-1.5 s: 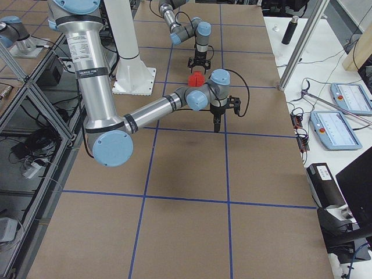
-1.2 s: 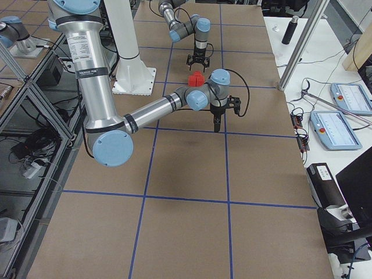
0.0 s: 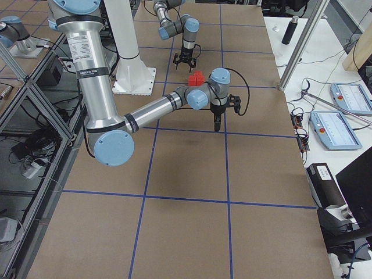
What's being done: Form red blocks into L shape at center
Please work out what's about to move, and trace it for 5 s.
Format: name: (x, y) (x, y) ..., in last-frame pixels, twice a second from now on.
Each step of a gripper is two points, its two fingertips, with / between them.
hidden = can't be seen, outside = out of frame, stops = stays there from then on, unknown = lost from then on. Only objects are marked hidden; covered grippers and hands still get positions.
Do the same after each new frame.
robot's left gripper: (176, 69)/(189, 72) (175, 70)/(187, 74) (177, 71)/(189, 74) (178, 71)/(190, 74) (179, 71)/(191, 73) (180, 71)/(192, 73) (180, 70)/(192, 73) (182, 71)/(194, 74) (182, 71)/(195, 73) (178, 67)/(191, 70) (179, 59)/(191, 63)

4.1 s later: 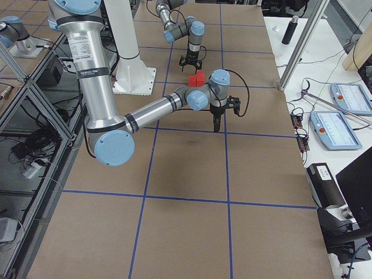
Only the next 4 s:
robot's left gripper: (182, 71)/(194, 73) (177, 66)/(189, 69) (180, 57)/(192, 61) (190, 36)/(199, 40) (202, 11)/(207, 16) outside/(208, 2) outside/(206, 1) stops
robot's right gripper: (216, 119)/(216, 132) (216, 118)/(216, 131) (215, 119)/(216, 132) (220, 121)/(220, 135) (223, 138)/(225, 154) (225, 145)/(228, 162) (225, 146)/(228, 163) (224, 149)/(227, 166) (223, 149)/(225, 167)

